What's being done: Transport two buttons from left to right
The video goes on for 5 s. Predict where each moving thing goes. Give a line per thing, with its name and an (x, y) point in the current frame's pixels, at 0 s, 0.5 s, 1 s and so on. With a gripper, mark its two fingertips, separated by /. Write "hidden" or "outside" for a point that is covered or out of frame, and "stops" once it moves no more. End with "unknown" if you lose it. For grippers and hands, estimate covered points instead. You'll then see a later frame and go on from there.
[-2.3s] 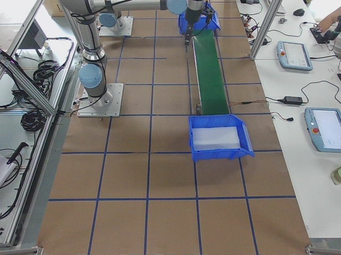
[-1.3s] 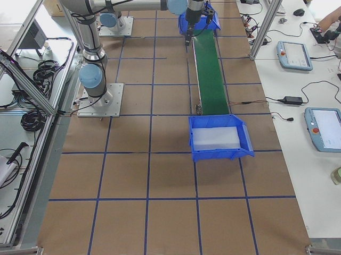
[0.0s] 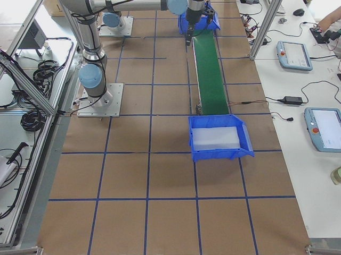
left gripper: (200, 23)/(200, 20) (201, 23)/(201, 20) (201, 23)/(201, 20) (201, 23)/(201, 20) (201, 23)/(201, 20) (201, 22)/(201, 20) (202, 25)/(202, 22) (204, 28)/(204, 25) (205, 31)/(205, 29) (206, 34)/(206, 31) (206, 34)/(205, 31)

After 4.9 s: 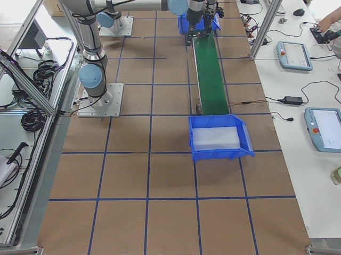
red-capped push button: (202, 35) (203, 36) (203, 38) (203, 39) (203, 40) (204, 42) (204, 43) (204, 44) (204, 45) stops
left gripper: (206, 35)/(206, 31) (204, 29)/(204, 26) (202, 25)/(202, 22) (202, 24)/(202, 21) (202, 24)/(202, 20) (202, 22)/(202, 19) (203, 21)/(203, 18) (203, 19)/(203, 16) (202, 21)/(202, 19) (202, 24)/(202, 22) (203, 28)/(202, 25)

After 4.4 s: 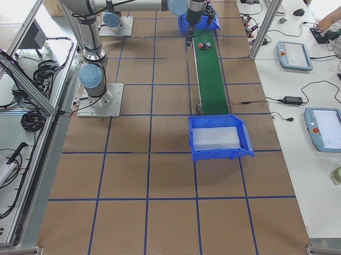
red-capped push button: (205, 46) (205, 47) (205, 49) (205, 50) (205, 51) (206, 53) (206, 54) (206, 55) (206, 57) (207, 58) (207, 60)
yellow-capped push button: hidden hidden hidden (203, 32) (203, 33) (203, 35) (203, 36) (203, 37) (204, 39) stops
left gripper: (201, 23)/(201, 21) (202, 27)/(202, 24) (203, 31)/(203, 28) (203, 31)/(203, 28) (202, 27)/(202, 24) (201, 24)/(201, 21) stops

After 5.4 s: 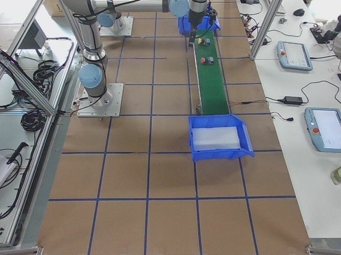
red-capped push button: (207, 61) (208, 62) (208, 63) (208, 65) (208, 66) (208, 68) (208, 69) (209, 70) (209, 71) (211, 70) (212, 70)
yellow-capped push button: (204, 42) (204, 43) (205, 44) (205, 45) hidden hidden hidden hidden hidden hidden (206, 53)
right gripper: (191, 47)/(191, 44) (193, 49)/(193, 46) (197, 53)/(197, 50) (203, 61)/(203, 57) (207, 66)/(207, 62) (210, 71)/(210, 65) (212, 73)/(211, 68) (212, 74)/(212, 69) (213, 74)/(213, 69) (214, 73)/(214, 69) (216, 72)/(215, 68)
left gripper: (201, 24)/(201, 21) (201, 24)/(201, 21) (201, 23)/(201, 20) outside outside (98, 48)/(96, 45) stops

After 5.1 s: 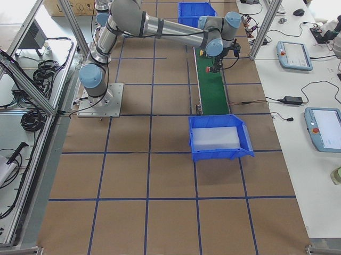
red-capped push button: (213, 70) (214, 90) (214, 110) (211, 128) (211, 137) (205, 136) stops
yellow-capped push button: (206, 53) hidden hidden (207, 58) (207, 59) (207, 60) (208, 62) (208, 63) (208, 64) (208, 66) (208, 67)
right gripper: (216, 72)/(215, 68) (217, 92)/(217, 88) (217, 112)/(217, 108) (215, 130)/(214, 126) (215, 140)/(214, 135) (222, 145)/(222, 138) (222, 116)/(222, 111) (222, 85)/(221, 80) (217, 75)/(217, 70) (214, 69)/(214, 64) (214, 71)/(213, 66)

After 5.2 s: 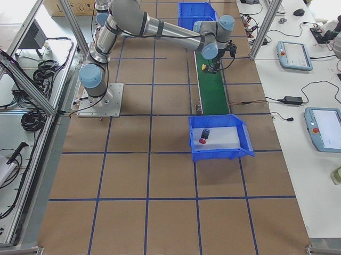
yellow-capped push button: (208, 68) (209, 69) (211, 69) (218, 69) (222, 97) (224, 118) (223, 129) (222, 134) stops
right gripper: (214, 72)/(213, 66) (213, 72)/(212, 67) (214, 72)/(214, 68) (222, 71)/(220, 67) (227, 98)/(225, 95) (229, 119)/(226, 116) (228, 130)/(224, 126) (223, 121)/(218, 116) (214, 92)/(209, 86) (206, 63)/(200, 56) (201, 46)/(194, 38)

